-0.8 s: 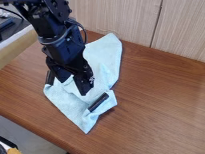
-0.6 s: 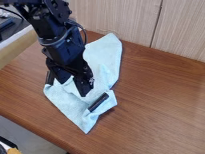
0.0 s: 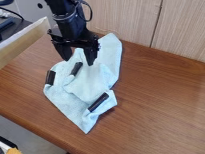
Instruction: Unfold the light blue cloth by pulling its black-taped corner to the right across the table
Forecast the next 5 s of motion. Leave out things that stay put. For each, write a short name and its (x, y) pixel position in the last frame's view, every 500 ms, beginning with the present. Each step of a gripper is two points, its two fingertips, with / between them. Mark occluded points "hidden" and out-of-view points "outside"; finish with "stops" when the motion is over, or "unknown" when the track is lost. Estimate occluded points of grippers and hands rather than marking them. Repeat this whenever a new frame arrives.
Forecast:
light blue cloth with black-taped corners: (87, 82) (87, 82) (87, 82) (87, 82) (87, 82) (89, 82) (94, 85) (100, 88) (104, 89) (105, 89) (106, 89)
black robot gripper: (67, 61)/(90, 65) (64, 69)/(87, 72) (61, 74)/(80, 77) (64, 77)/(73, 78) (70, 71)/(76, 72) (81, 67)/(85, 68) (110, 75)/(115, 76) (139, 82)/(144, 84) (156, 88)/(164, 91) (153, 90)/(169, 97) (150, 93)/(175, 103)

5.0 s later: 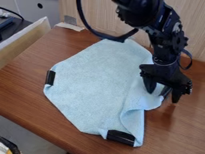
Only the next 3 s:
black robot gripper: (150, 93)/(175, 103) (147, 86)/(173, 95) (144, 78)/(171, 88) (142, 72)/(169, 82) stops

